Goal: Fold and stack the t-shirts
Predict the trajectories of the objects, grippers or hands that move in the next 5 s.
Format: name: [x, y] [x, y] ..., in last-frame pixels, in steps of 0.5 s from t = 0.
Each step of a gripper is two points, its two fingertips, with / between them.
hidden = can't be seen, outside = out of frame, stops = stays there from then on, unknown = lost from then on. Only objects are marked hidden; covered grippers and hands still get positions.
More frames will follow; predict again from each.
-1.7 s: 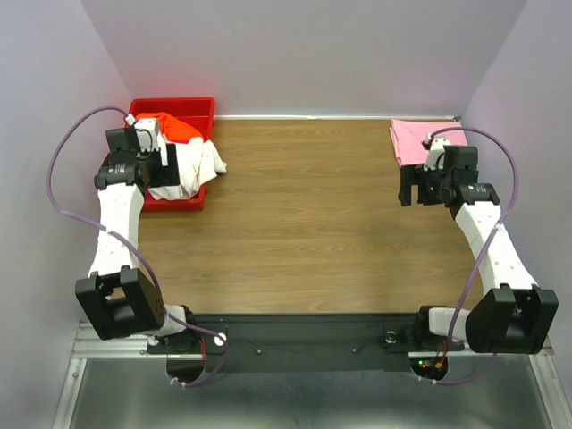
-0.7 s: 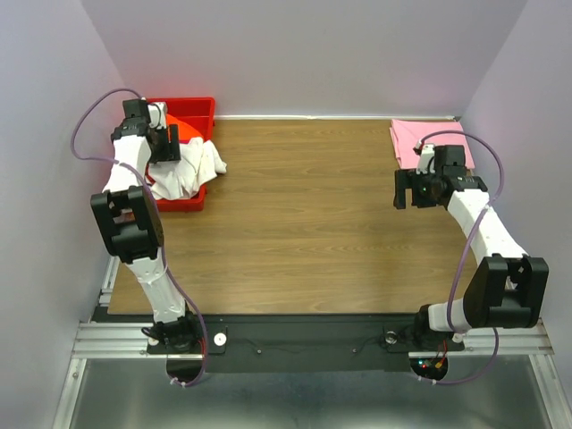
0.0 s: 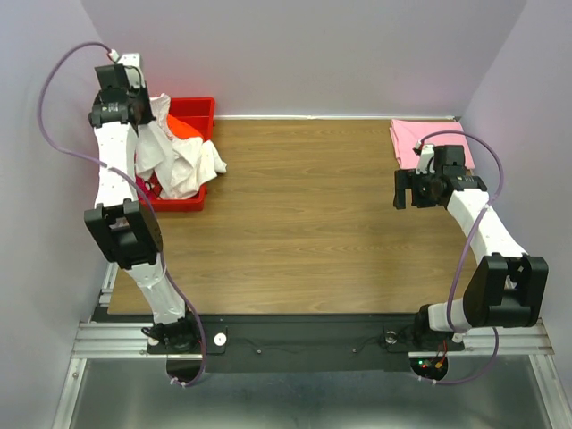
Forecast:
white t-shirt with red print: [175, 157] [187, 138] [199, 118] [227, 118] [263, 162] [299, 206] [299, 206] [299, 206] [299, 206] [296, 207] [284, 208]
left gripper: [151, 117]/[148, 118] [178, 83]/[174, 84] [204, 49]/[200, 51] [232, 42]/[227, 46] [219, 109]/[211, 113] [207, 175]/[196, 181] [253, 187]/[236, 198] [300, 199]/[277, 215] [376, 210]/[348, 225] [377, 222]/[356, 233] [344, 215]/[336, 218]
right gripper: [399, 208]/[417, 207] [400, 206]/[418, 205] [401, 204]/[419, 203] [400, 204]/[419, 202] [396, 207]/[417, 204] [391, 210]/[414, 206] [381, 215]/[402, 211] [371, 219]/[390, 215] [414, 195]/[434, 199] [417, 198]/[436, 203] [409, 206]/[429, 211]

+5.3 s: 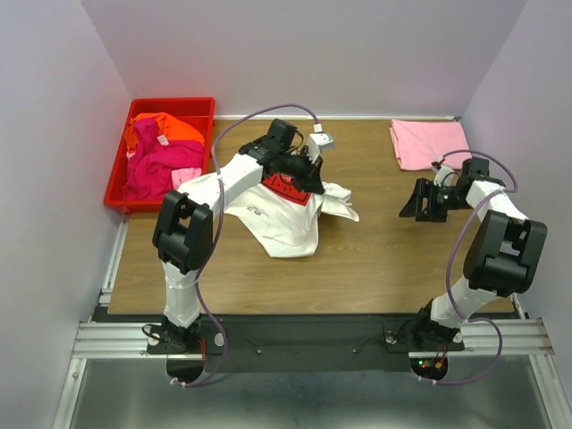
left gripper: [324, 191]/[319, 193] [311, 215]/[304, 216] [309, 226]/[288, 227] [316, 236]/[293, 246] [320, 216]/[309, 239] [322, 220]/[310, 243] [322, 226]/[309, 247] [325, 226]/[313, 246] [328, 222]/[318, 241] [321, 205]/[316, 213] [284, 171]/[280, 176]
right gripper: [400, 215]/[420, 221] [370, 225]/[386, 229] [345, 233]/[356, 237] [335, 234]/[343, 239] [335, 234]/[343, 239] [335, 234]/[343, 239] [335, 234]/[343, 239] [335, 234]/[343, 239] [336, 233]/[344, 238] [339, 230]/[349, 235] [337, 226]/[347, 231]

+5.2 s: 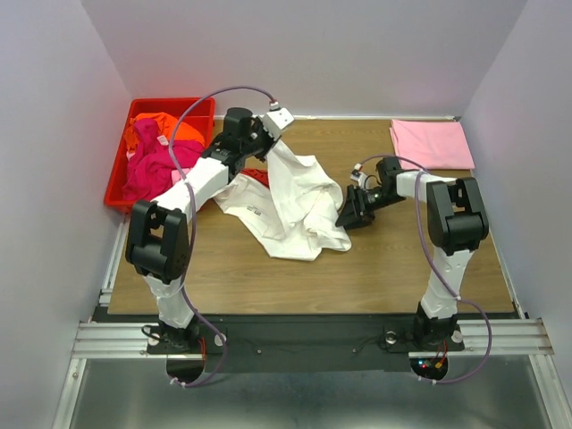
white t-shirt with red print: [281, 205] [297, 208] [304, 212] [302, 224] [300, 233] [300, 233] [301, 231] [302, 227] [302, 227] [302, 227] [308, 202]
left gripper: [267, 156]/[264, 159] [249, 166]/[246, 169] [235, 172]/[232, 176] [227, 176]/[223, 179] [223, 178]/[220, 181] [223, 178]/[220, 181] [222, 178]/[218, 182] [220, 178]/[216, 182] [220, 178]/[216, 181] [220, 178]/[216, 181] [216, 147]/[212, 151]
right gripper: [337, 224]/[346, 229] [371, 212]/[376, 214] [383, 212]/[390, 214] [379, 234]/[391, 234] [384, 254]/[396, 250] [395, 260]/[403, 256] [398, 240]/[405, 237] [400, 216]/[411, 211] [401, 220]/[412, 217] [399, 223]/[406, 220] [421, 185]/[426, 186]

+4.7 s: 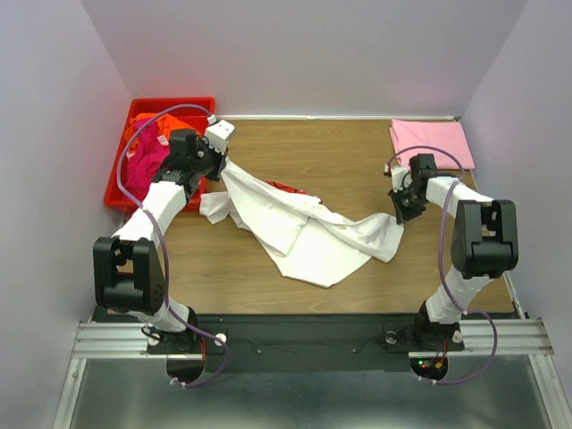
white t-shirt with red print: [301, 227] [311, 189] [319, 182] [326, 174] [330, 186] [329, 227] [329, 241] [329, 238] [339, 248] [342, 254] [343, 256]
left gripper: [220, 178]/[216, 181] [214, 132]/[210, 136] [159, 123]/[152, 125] [104, 114]/[93, 113] [106, 120]/[94, 120] [191, 151]/[185, 153] [226, 162]/[222, 165] [227, 166]/[223, 170] [249, 209]/[245, 212] [253, 236]/[249, 239] [254, 253]/[250, 255]
right gripper: [399, 223]/[403, 222] [433, 166]/[437, 168] outside outside outside [412, 146]/[416, 147] [411, 141]/[414, 143] [408, 135]/[412, 138] [422, 150]/[426, 153] [432, 169]/[436, 172] [428, 179]/[432, 181]

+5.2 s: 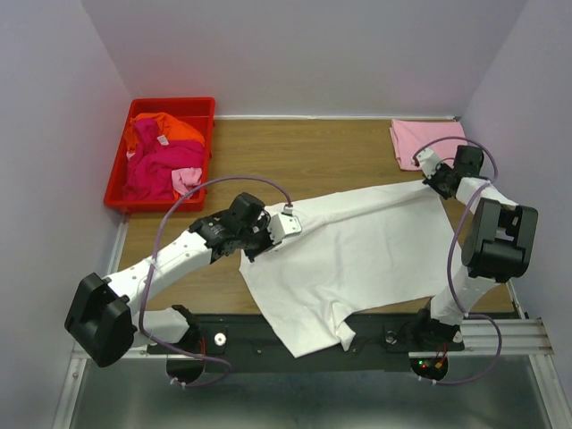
white t-shirt with red print: [344, 257] [344, 258] [345, 257] [342, 255] [335, 248] [329, 242] stops
left gripper: [254, 259]/[250, 261] [256, 268]/[252, 271] [266, 267]/[246, 275] [256, 217]/[236, 235] [250, 198]/[238, 207] [245, 182]/[239, 184] [254, 182]/[242, 185] [273, 201]/[262, 198] [278, 202]/[268, 198] [276, 200]/[271, 199] [273, 208]/[267, 208]
right gripper: [426, 182]/[430, 185] [425, 190]/[428, 193] [432, 189]/[452, 210] [440, 171]/[458, 190] [431, 190]/[442, 202] [423, 204]/[430, 210] [421, 201]/[433, 208] [420, 210]/[433, 217] [422, 215]/[433, 221] [428, 215]/[437, 218] [433, 214]/[438, 216]

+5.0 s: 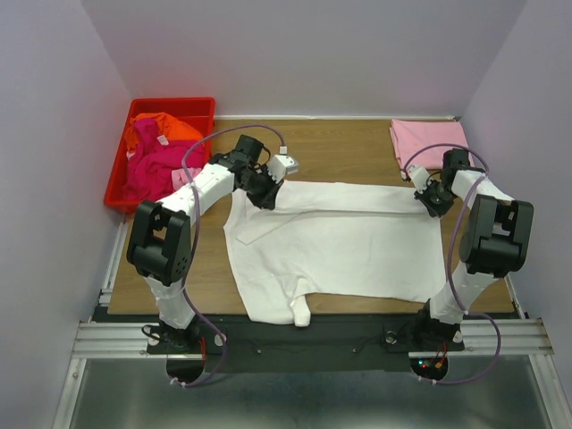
left gripper: [273, 208]/[267, 208] [285, 235]/[280, 234] [276, 232]/[265, 230] [246, 174]/[233, 175] [251, 183]/[240, 183] [256, 185]/[245, 185] [252, 177]/[249, 178] [245, 167]/[240, 169] [243, 168]/[233, 170] [247, 174]/[237, 177] [255, 185]/[249, 186]
right gripper: [433, 214]/[438, 216] [433, 214]/[438, 216] [432, 221]/[439, 223] [436, 202]/[448, 208] [433, 200]/[444, 198] [432, 198]/[442, 198] [435, 197]/[439, 197] [435, 196]/[440, 196] [435, 192]/[446, 192] [437, 187]/[448, 188] [425, 192]/[431, 192]

